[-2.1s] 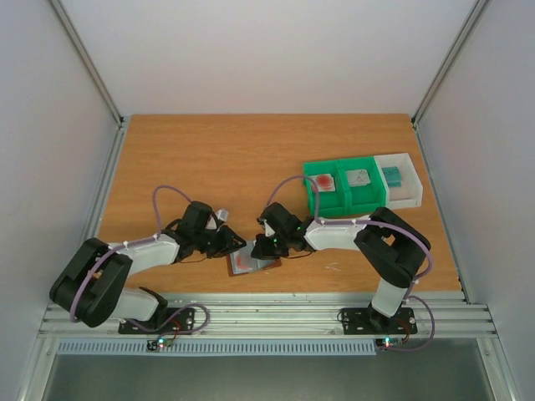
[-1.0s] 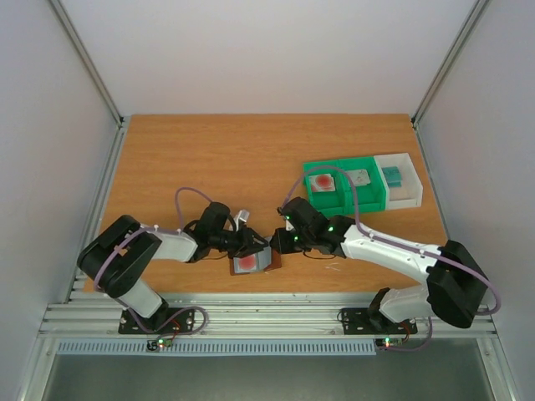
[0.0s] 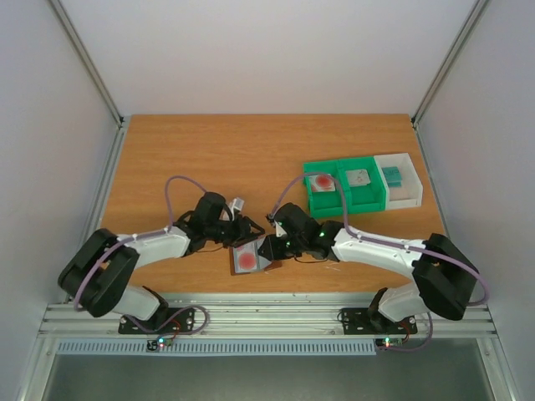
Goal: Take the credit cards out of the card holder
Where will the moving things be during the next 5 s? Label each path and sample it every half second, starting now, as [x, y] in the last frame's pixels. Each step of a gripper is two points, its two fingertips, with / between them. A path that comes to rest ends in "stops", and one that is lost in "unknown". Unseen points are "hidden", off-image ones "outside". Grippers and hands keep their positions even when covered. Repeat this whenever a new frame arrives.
white card with red circles: [247, 256] [247, 256] [247, 256] [247, 256] [247, 256] [252, 255] [251, 255] [251, 255] [257, 253] stops
robot's left gripper: [257, 235]/[263, 231] [239, 247]/[244, 244] [238, 252]/[240, 251] stops

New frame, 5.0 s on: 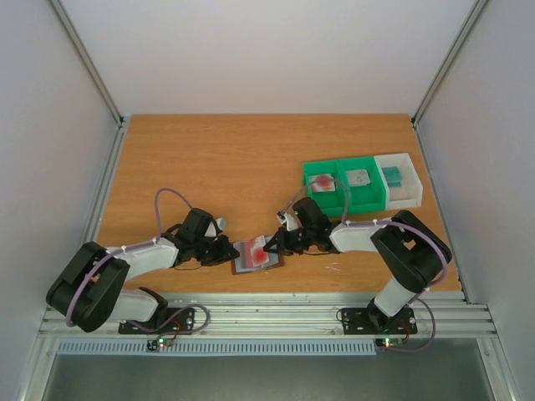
white card with red circles: [259, 251] [267, 242] [267, 250] [262, 257] [262, 256] [265, 247] [262, 217] [260, 204] [260, 205] [267, 209] [297, 182]
robot's left gripper: [236, 255]/[237, 254] [233, 254]/[238, 253] [236, 231]/[245, 230] [244, 243]/[247, 244] [247, 249]/[247, 249] [250, 240]/[250, 240] [249, 215]/[249, 215] [243, 204]/[243, 204] [240, 205]/[242, 201] [219, 213]/[234, 204] [198, 223]/[223, 220]
robot's right gripper: [265, 250]/[265, 250] [272, 242]/[272, 242] [274, 247]/[274, 247] [270, 255]/[270, 255] [269, 255]/[269, 255] [268, 241]/[271, 235] [268, 225]/[275, 223] [269, 215]/[270, 214] [269, 215]/[269, 215] [277, 217]/[277, 217] [307, 189]/[307, 189]

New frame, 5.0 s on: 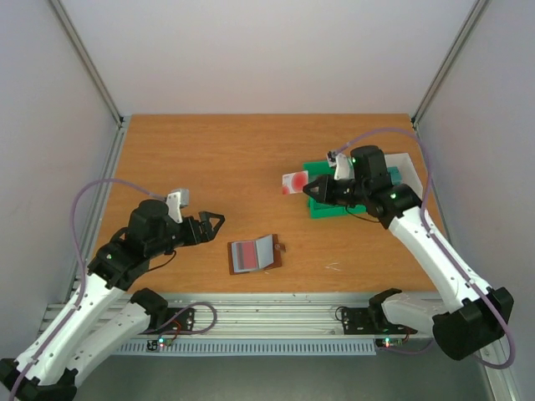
white card with red circles: [295, 182] [321, 186] [334, 179] [327, 176] [322, 177] [321, 177] [322, 179] [322, 182] [322, 182] hidden [322, 182]
robot's left gripper: [198, 222]/[222, 219] [202, 229]/[227, 229] [202, 231]/[227, 231] [202, 233]/[227, 233] [203, 236]/[229, 234] [205, 239]/[230, 236] [207, 240]/[232, 237] [209, 245]/[235, 241] [217, 247]/[242, 238] [227, 255]/[248, 240] [228, 263]/[245, 248]
robot's right gripper: [304, 191]/[304, 191] [326, 192]/[326, 192] [340, 183]/[340, 183] [331, 180]/[331, 180] [324, 180]/[324, 180] [323, 181]/[324, 180] [327, 179]/[330, 179] [323, 173]/[328, 173] [306, 194]/[313, 194] [283, 220]/[290, 219] [258, 241]/[265, 239]

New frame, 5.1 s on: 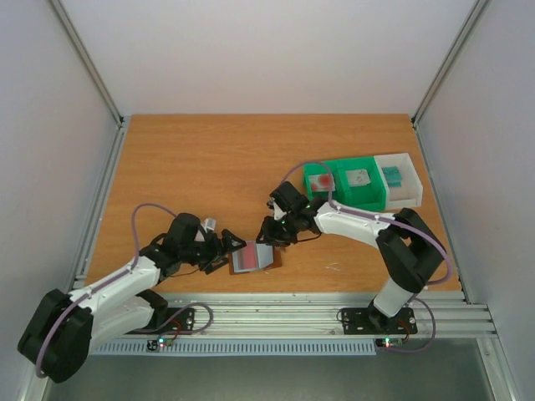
robot's left gripper: [228, 260]/[245, 245] [227, 259]/[242, 246] [227, 258]/[241, 246] [229, 255]/[243, 244] [228, 252]/[242, 241] [228, 252]/[242, 241] [228, 252]/[243, 242] [229, 253]/[243, 242] [229, 252]/[244, 242] [232, 248]/[244, 237] [239, 248]/[250, 236]
robot's right gripper: [257, 244]/[264, 243] [252, 251]/[258, 249] [253, 252]/[254, 252] [252, 255]/[252, 255] [250, 255]/[252, 254] [250, 259]/[251, 259] stops

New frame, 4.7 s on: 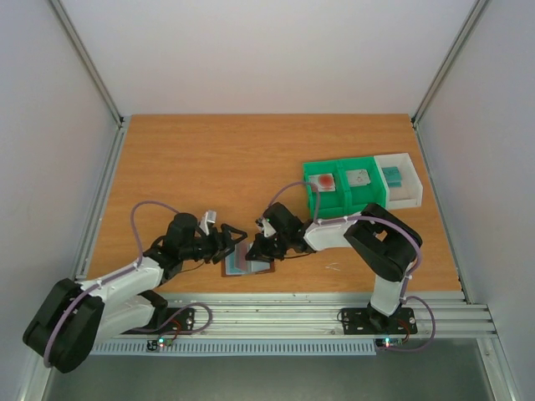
white card with red circles and red back: [242, 256] [245, 257] [254, 257] [263, 256] [265, 256] [265, 256] [265, 256] [263, 255] [254, 253] [245, 246] [246, 237]
robot's left gripper: [235, 247]/[246, 235] [242, 250]/[253, 239] [251, 250]/[260, 240] [260, 247]/[269, 238] [255, 247]/[264, 241] [251, 253]/[260, 247] [256, 251]/[260, 248] [257, 249]/[257, 249] [245, 247]/[245, 247] [236, 240]/[236, 240] [237, 230]/[237, 230]
robot's right gripper: [247, 260]/[248, 259] [248, 259]/[249, 259] [259, 250]/[262, 250] [278, 244]/[281, 243] [274, 248]/[277, 247] [272, 253]/[274, 252] [273, 255]/[273, 255] [273, 255]/[273, 255] [272, 255]/[273, 255] [261, 245]/[268, 243] [249, 244]/[255, 242]

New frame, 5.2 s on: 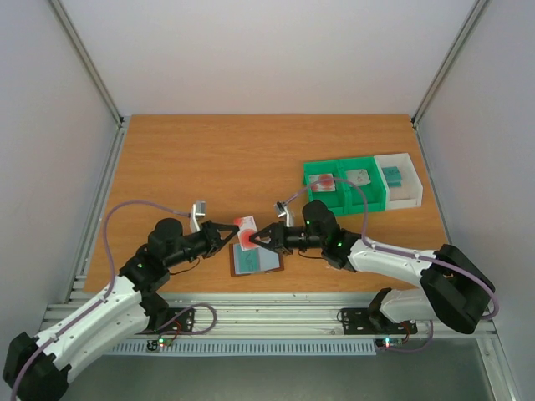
white card with red circles and red back: [247, 233] [246, 243] [247, 259] [245, 271] [244, 277] [241, 277] [239, 267] [238, 247] [236, 235] [240, 231] [247, 226]
robot's left gripper: [237, 228]/[237, 228] [225, 231]/[230, 227] [208, 247]/[218, 248] [226, 256]/[230, 257] [227, 255]/[232, 256] [230, 259]/[232, 260] [232, 260]/[232, 260] [226, 236]/[226, 236] [222, 224]/[222, 224] [220, 223]/[220, 223] [206, 229]/[220, 223]
robot's right gripper: [250, 242]/[252, 241] [252, 252]/[252, 252] [258, 264]/[258, 264] [256, 276]/[256, 276] [255, 285]/[255, 285] [252, 282]/[252, 282] [250, 281]/[249, 277] [244, 260]/[246, 254] [244, 244]/[245, 242] [249, 238]/[249, 238] [256, 237]/[256, 237]

